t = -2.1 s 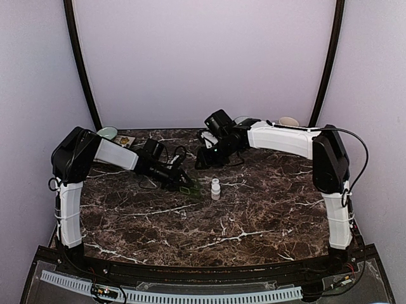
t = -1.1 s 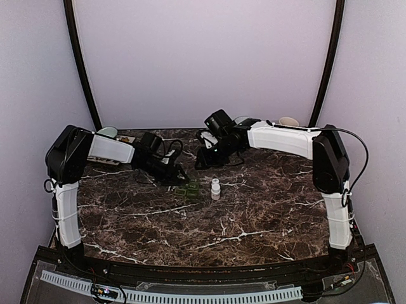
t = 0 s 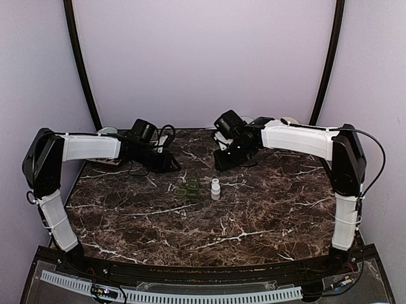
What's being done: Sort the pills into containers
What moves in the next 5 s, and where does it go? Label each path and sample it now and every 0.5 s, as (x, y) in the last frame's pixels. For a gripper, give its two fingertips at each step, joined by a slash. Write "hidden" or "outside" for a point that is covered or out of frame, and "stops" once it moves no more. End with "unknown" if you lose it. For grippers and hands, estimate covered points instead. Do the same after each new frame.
robot's left gripper: (174, 170)/(180, 169) (178, 178)/(181, 178) (186, 178)/(188, 178) (189, 179)/(191, 179) (187, 176)/(192, 177) (181, 162)/(187, 161) (178, 167)/(184, 167) stops
robot's right gripper: (217, 168)/(225, 165) (222, 170)/(230, 167) (222, 171)/(230, 168) (222, 172)/(230, 169) (219, 174)/(228, 171) (212, 179)/(222, 175) (212, 187)/(221, 183) (212, 188)/(221, 184) stops

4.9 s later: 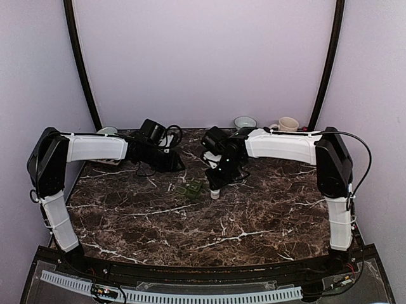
white pill bottle: (215, 191) (211, 181) (202, 176) (207, 193) (213, 203) (213, 204) (213, 204) (214, 204) stops
small bottle cap: hidden (212, 170) (205, 169) (204, 189) (208, 200) (207, 201) (207, 201) hidden hidden hidden hidden
robot's left gripper: (178, 169)/(184, 168) (180, 171)/(188, 169) (182, 172)/(188, 168) (180, 174)/(182, 170) (179, 172)/(181, 169) (176, 183)/(180, 179) (176, 189)/(181, 186) (177, 191)/(182, 188) stops
robot's right gripper: (213, 188)/(218, 185) (212, 181)/(217, 179) (202, 168)/(208, 168) (197, 162)/(201, 163) (199, 159)/(200, 159) (214, 186)/(222, 183) (212, 202)/(220, 195) (208, 201)/(216, 194) (207, 202)/(212, 197) stops

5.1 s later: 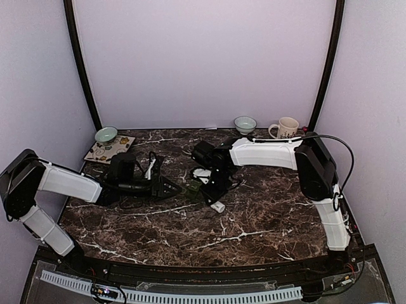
white pill bottle: (216, 206) (208, 189) (198, 158) (201, 138) (203, 134) (202, 135) (201, 137) (201, 139) (202, 149) (199, 150) (199, 161)
small bottle cap: hidden (204, 183) (198, 150) (203, 130) (205, 125) (205, 127) (203, 129) (203, 131) (204, 142) (203, 145) (204, 157)
robot's left gripper: (176, 193)/(181, 190) (179, 187)/(183, 184) (192, 158)/(193, 154) (196, 149)/(196, 145) (199, 144)/(199, 140) (201, 143)/(201, 138) (202, 145)/(202, 140) (202, 145)/(202, 142) (202, 156)/(202, 154) (198, 158)/(200, 158) (193, 166)/(197, 170)
robot's right gripper: (208, 204)/(213, 200) (199, 182)/(204, 181) (193, 147)/(198, 149) (202, 126)/(206, 130) (203, 123)/(207, 127) (202, 125)/(205, 129) (201, 127)/(204, 131) (200, 128)/(203, 132) (205, 130)/(211, 135) (216, 136)/(225, 141) (216, 151)/(224, 155)

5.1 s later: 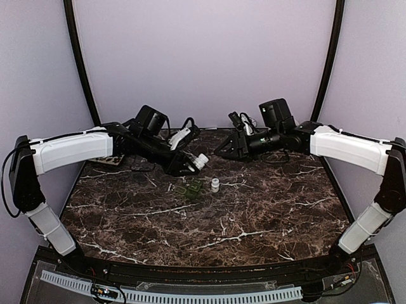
white pill bottle: (199, 163) (200, 168) (201, 169) (201, 169) (202, 168) (202, 167) (203, 165) (203, 162) (202, 157) stops
small bottle cap: (204, 158) (205, 164) (207, 166) (208, 167) (208, 167) (209, 165) (211, 163) (210, 160) (209, 155) stops
robot's left gripper: (194, 167)/(198, 172) (194, 171)/(198, 178) (195, 171)/(199, 179) (196, 171)/(200, 179) (196, 171)/(200, 179) (198, 165)/(204, 177) (185, 163)/(194, 171) (190, 161)/(195, 165) (193, 161)/(196, 161) (195, 160)/(199, 160) (197, 158)/(200, 157)
robot's right gripper: (216, 153)/(223, 156) (211, 159)/(218, 162) (205, 161)/(212, 165) (203, 163)/(209, 166) (204, 164)/(207, 166) (204, 165)/(207, 168) (208, 159)/(211, 162) (207, 155)/(210, 159) (207, 150)/(209, 154) stops

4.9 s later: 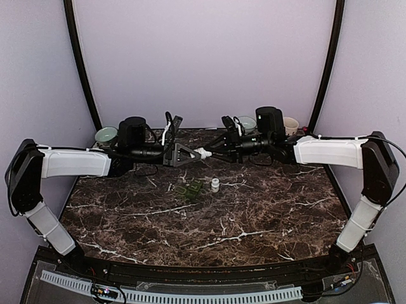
white pill bottle: (201, 154) (201, 154) (201, 153) (200, 152) (195, 146) (190, 146) (186, 156) (184, 166) (182, 177) (180, 185) (181, 186)
small bottle cap: (209, 153) (209, 153) (209, 153) (210, 153) (217, 156) (222, 162) (227, 171) (231, 174) (233, 176) stops
robot's left gripper: (197, 158)/(200, 157) (198, 157)/(200, 156) (197, 155)/(197, 153) (198, 157)/(197, 153) (191, 144)/(188, 140) (189, 157)/(186, 153) (186, 158)/(183, 154) (182, 175)/(179, 171) (180, 186)/(178, 182) (179, 190)/(178, 186) (179, 190)/(179, 187)
robot's right gripper: (206, 149)/(208, 153) (206, 147)/(208, 151) (206, 147)/(208, 151) (208, 151)/(210, 151) (218, 161)/(221, 159) (219, 166)/(223, 165) (225, 173)/(229, 172) (229, 176)/(233, 176) stops

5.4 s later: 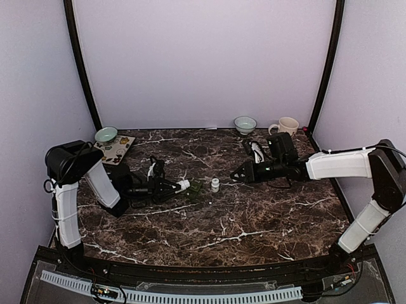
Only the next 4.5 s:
white pill bottle: (181, 186) (182, 188) (183, 189) (183, 193) (184, 192) (184, 189) (184, 183) (187, 173) (190, 163) (192, 158)
small bottle cap: (235, 175) (236, 175) (237, 174) (237, 174) (237, 175) (236, 176) (229, 168) (217, 162) (208, 158) (205, 158)
robot's left gripper: (180, 191)/(179, 187) (181, 192)/(181, 188) (182, 192)/(182, 189) (182, 197)/(183, 194) (182, 197)/(184, 193) (183, 193)/(184, 189) (183, 188)/(182, 185) (187, 177)/(184, 173) (189, 169)/(186, 165) (192, 164)/(189, 160)
robot's right gripper: (232, 176)/(236, 176) (233, 175)/(237, 175) (233, 174)/(237, 175) (233, 174)/(237, 174) (234, 176)/(238, 176) (233, 176)/(237, 176) (227, 169)/(230, 169) (213, 162)/(215, 162) (206, 157)/(207, 157) (204, 158)/(206, 158)

